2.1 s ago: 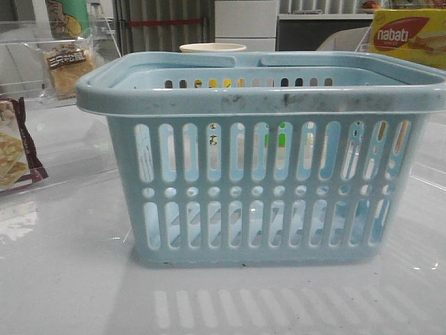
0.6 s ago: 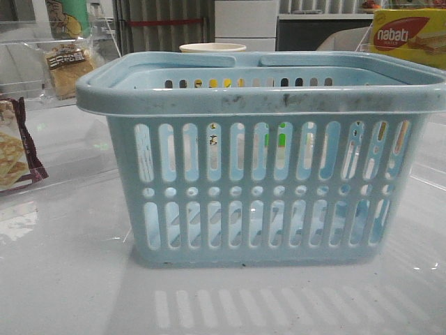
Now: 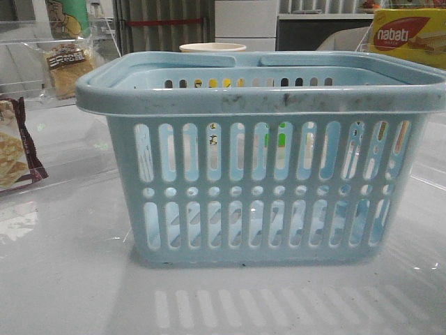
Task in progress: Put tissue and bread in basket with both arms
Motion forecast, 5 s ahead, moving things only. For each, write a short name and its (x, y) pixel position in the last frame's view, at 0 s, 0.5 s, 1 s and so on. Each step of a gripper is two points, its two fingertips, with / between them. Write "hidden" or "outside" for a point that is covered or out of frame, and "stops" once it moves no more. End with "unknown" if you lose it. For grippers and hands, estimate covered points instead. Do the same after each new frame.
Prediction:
black tissue pack: hidden hidden hidden hidden hidden hidden hidden hidden hidden (351, 198) (334, 226)

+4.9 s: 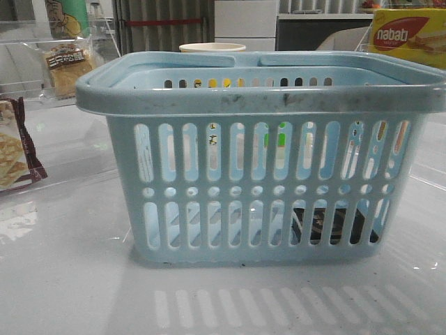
bread in clear wrapper: (68, 70) (68, 70) (68, 70) (68, 70) (68, 70) (68, 70) (66, 63) (62, 52) (59, 44) hidden (206, 7)
left gripper: outside outside outside outside (10, 20)/(73, 37) (16, 48)/(75, 56) (26, 53)/(72, 53) (37, 45)/(68, 39) (46, 39)/(64, 28) outside outside

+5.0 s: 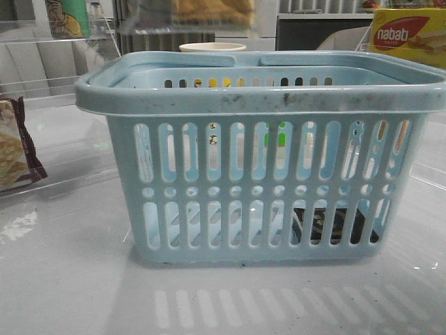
bread in clear wrapper: (206, 4) (223, 115) (214, 164) (212, 174) stops

